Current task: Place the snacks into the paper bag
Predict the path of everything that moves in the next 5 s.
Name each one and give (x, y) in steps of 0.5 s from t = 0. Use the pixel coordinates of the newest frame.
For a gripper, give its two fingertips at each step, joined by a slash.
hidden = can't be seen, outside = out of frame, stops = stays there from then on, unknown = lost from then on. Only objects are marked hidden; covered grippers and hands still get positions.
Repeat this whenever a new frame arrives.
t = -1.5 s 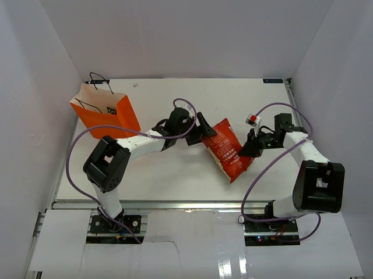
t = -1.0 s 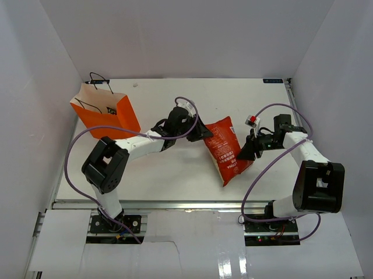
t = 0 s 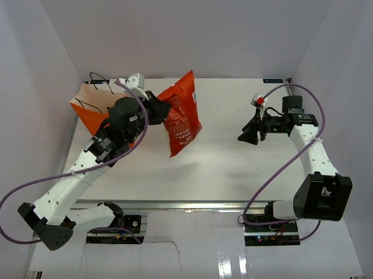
red chip bag: (181, 114) (129, 73) (82, 36) (65, 36) (72, 50) (86, 68) (90, 77) (89, 81) (93, 91) (98, 106) (102, 113)
orange paper bag: (107, 116) (108, 117) (108, 117) (108, 117) (108, 117) (108, 117) (110, 118) (112, 120) (115, 122) stops
robot's left gripper: (168, 104)/(170, 104) (116, 54)/(119, 52) (68, 31)/(71, 29) (62, 29)/(65, 27) (69, 39)/(72, 38) (75, 57)/(77, 56) (76, 71)/(78, 69) (71, 76)/(73, 74) (76, 85)/(77, 83) (82, 97)/(94, 87) (86, 74)/(105, 63)
robot's right gripper: (238, 138)/(242, 130) (237, 139)/(242, 131) (238, 138)/(242, 130) (238, 139)/(243, 132) (239, 141)/(244, 133) stops

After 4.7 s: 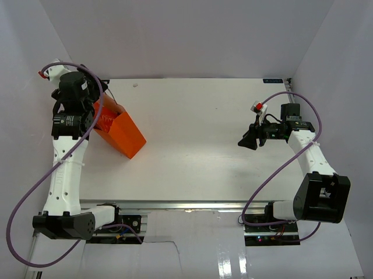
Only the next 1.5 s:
robot's left gripper: (80, 96)/(97, 80) (105, 69)/(123, 65) (152, 116)/(163, 118) (159, 123)/(169, 127)
robot's right gripper: (238, 143)/(243, 136) (241, 137)/(248, 129) (252, 125)/(268, 113) (262, 123)/(283, 118)

